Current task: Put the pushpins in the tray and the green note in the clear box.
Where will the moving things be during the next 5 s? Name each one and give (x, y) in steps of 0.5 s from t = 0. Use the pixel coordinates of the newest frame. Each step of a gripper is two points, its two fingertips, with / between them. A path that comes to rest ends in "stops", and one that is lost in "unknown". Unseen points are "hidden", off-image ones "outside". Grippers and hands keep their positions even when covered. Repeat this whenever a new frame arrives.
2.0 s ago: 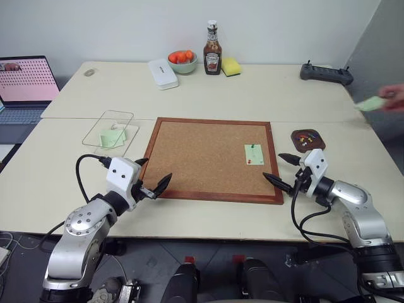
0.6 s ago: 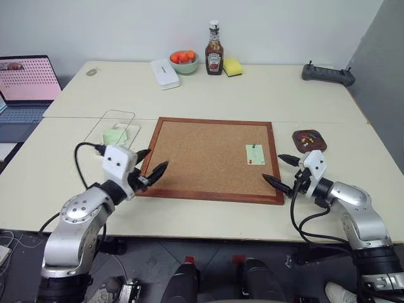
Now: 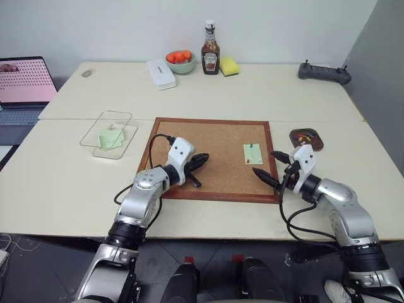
green pushpin: (251, 145) (252, 146) (252, 146) (252, 146) (252, 146) (263, 125) hidden hidden hidden (306, 138) (306, 138)
right gripper: (252, 168)/(270, 152) (241, 152)/(256, 138) (243, 150)/(255, 140) (247, 147)/(254, 142) (249, 145)/(252, 143) (261, 125)/(263, 122) (303, 138)/(305, 136) (302, 140)/(304, 136) (287, 150)/(302, 135) (255, 161)/(261, 153) (258, 160)/(260, 157)

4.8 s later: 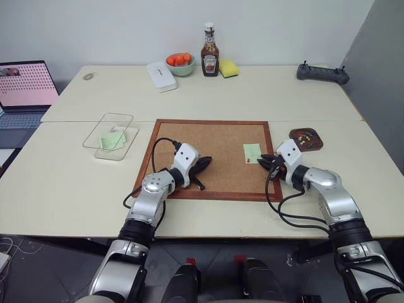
red pushpin: (248, 161) (250, 161) (250, 161) (250, 161) (250, 161) (250, 161) (250, 161) (250, 161) (250, 161) (248, 150) (245, 150)
right gripper: (257, 160)/(261, 155) (259, 160)/(260, 158) (260, 146)/(261, 145) (297, 142)/(299, 139) (304, 141)/(306, 138) (303, 140)/(307, 135) (284, 147)/(292, 139) (254, 161)/(260, 154) (247, 162)/(249, 160) (247, 150)/(248, 148) (244, 151)/(245, 149)

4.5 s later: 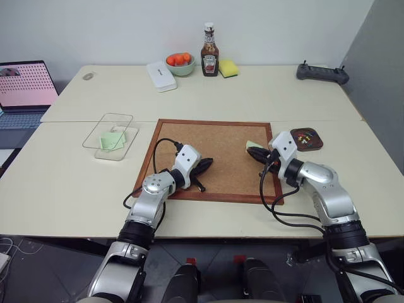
red pushpin: (248, 150) (245, 150) (242, 151) (237, 152) (232, 151) (230, 151) (230, 148) (232, 134) (267, 125) hidden hidden
green note: (254, 149) (251, 147) (248, 144) (243, 143) (237, 138) (236, 138) (235, 136) (236, 138) (226, 144) (219, 144) (219, 140)
left gripper: (212, 158)/(213, 160) (212, 153)/(218, 156) (211, 148)/(223, 153) (217, 141)/(231, 143) (239, 136)/(242, 136) (242, 133)/(244, 133) (240, 135)/(241, 135) (237, 133)/(238, 134) (225, 136)/(226, 137) (218, 136)/(219, 137) (219, 132)/(220, 134)
right gripper: (247, 150)/(248, 148) (244, 151)/(245, 149) (241, 152)/(241, 149) (235, 153)/(237, 150) (230, 152)/(231, 149) (229, 152)/(230, 149) (228, 149)/(229, 145) (230, 135)/(232, 131) (265, 125)/(267, 122) (299, 132)/(302, 128) (299, 136)/(303, 131)

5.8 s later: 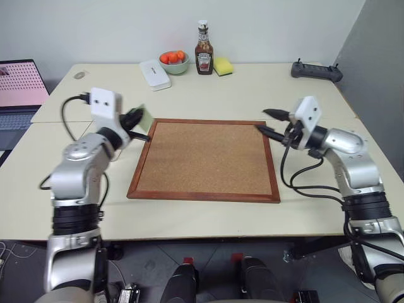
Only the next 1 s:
green note: (143, 118) (89, 127) (107, 142)
left gripper: (141, 109)/(143, 111) (87, 117)/(89, 119) (96, 119)/(100, 121)
right gripper: (254, 126)/(263, 110) (219, 152)/(223, 137) (218, 153)/(222, 137)

